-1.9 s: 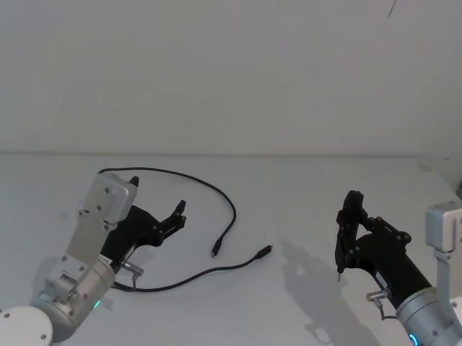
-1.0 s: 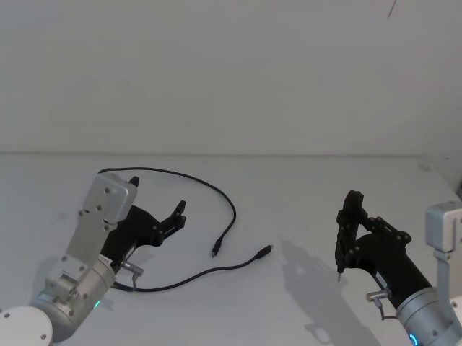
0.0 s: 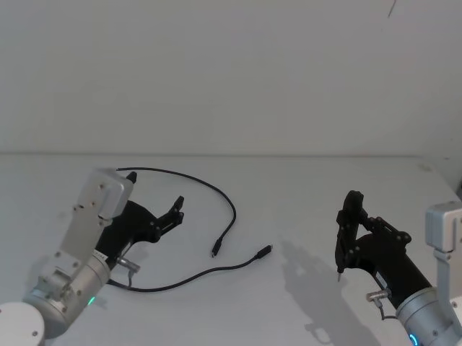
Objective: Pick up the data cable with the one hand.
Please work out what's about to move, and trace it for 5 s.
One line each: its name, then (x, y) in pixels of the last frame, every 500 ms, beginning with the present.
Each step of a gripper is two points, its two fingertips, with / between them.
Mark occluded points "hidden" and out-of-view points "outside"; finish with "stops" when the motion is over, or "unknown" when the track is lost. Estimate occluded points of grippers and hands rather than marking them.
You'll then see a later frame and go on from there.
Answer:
left gripper: (134, 172)/(182, 197) (129, 187)/(178, 212) (124, 201)/(173, 228) (136, 213)/(183, 241) (153, 223)/(195, 253) (155, 231)/(194, 263) (165, 237)/(200, 271) (177, 242)/(210, 278) (184, 245)/(214, 281) (194, 251)/(217, 278) (207, 267)/(218, 279)

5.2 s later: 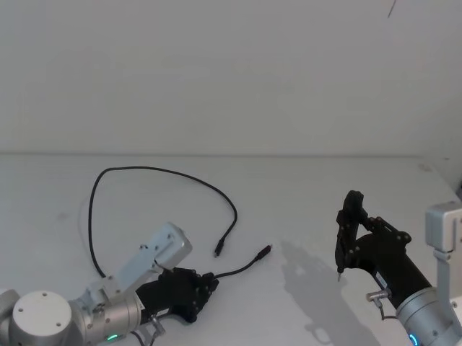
black data cable: (166, 230) (163, 230) (151, 234) (140, 237) (133, 242) (135, 244) stops
black test pen: (347, 231) (347, 231) (347, 231) (347, 231) (347, 231) (346, 228) (338, 210) (309, 179) (285, 156) (275, 145) (269, 145)
left gripper: (212, 275)/(217, 281) (208, 263)/(212, 270) (189, 249)/(194, 255) (173, 238)/(178, 244) (167, 240)/(173, 246) (167, 245)/(173, 252) stops
right gripper: (342, 213)/(357, 208) (342, 213)/(357, 208) (342, 213)/(357, 208) (342, 213)/(357, 208) (342, 213)/(357, 208) (341, 209)/(356, 205) (334, 191)/(349, 187) (308, 159)/(322, 156) (285, 135)/(299, 132) (275, 124)/(290, 121) (269, 125)/(284, 122)

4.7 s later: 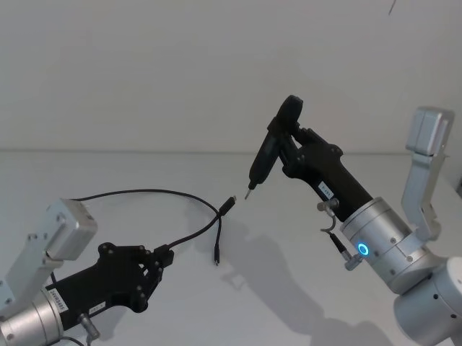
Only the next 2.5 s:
black test pen: (273, 142) (266, 148) (265, 147) (263, 146) stops
right gripper: (273, 121)/(288, 119) (267, 127)/(282, 125) (265, 126)/(280, 124) (263, 126)/(278, 123) stops

